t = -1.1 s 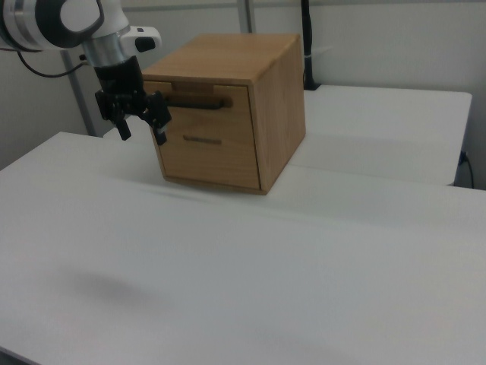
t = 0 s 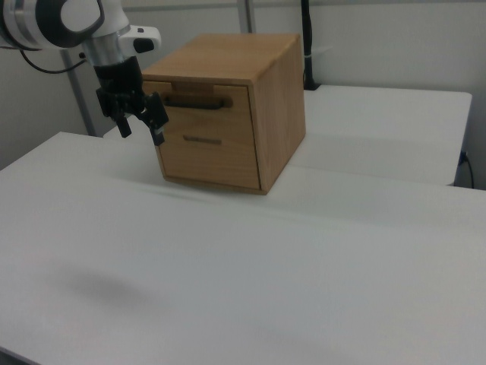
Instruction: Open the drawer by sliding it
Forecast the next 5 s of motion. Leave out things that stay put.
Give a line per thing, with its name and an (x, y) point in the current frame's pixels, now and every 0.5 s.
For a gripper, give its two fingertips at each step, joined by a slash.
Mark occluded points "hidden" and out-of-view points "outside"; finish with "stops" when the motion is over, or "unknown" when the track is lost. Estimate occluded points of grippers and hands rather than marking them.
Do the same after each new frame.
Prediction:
wooden drawer with black handle: (218, 96) (218, 96) (218, 96) (218, 96) (218, 96) (218, 96) (218, 96) (218, 96) (213, 100) (205, 108) (199, 114)
gripper: (160, 143)/(129, 136) (155, 141)/(141, 125) (174, 115)/(181, 84) (192, 104)/(198, 80) (196, 115)/(203, 93) (195, 116)/(201, 95) (195, 113)/(199, 99) (196, 111)/(198, 106) (192, 116)/(193, 112) (181, 127)/(182, 123) (173, 136)/(174, 132)

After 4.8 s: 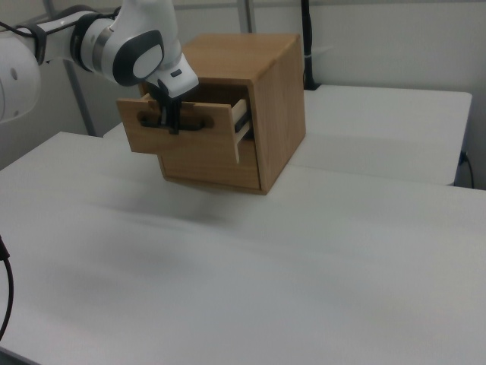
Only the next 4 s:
wooden drawer with black handle: (200, 113) (196, 117) (192, 122) (188, 126) (184, 130) (183, 132) stops
gripper: (175, 133)/(176, 129) (171, 138)/(172, 134) (167, 144)/(168, 140) (161, 153)/(162, 149) (158, 165)/(159, 154) (157, 174)/(158, 150) (153, 157)/(153, 132) (146, 143)/(131, 121) (144, 141)/(119, 124)

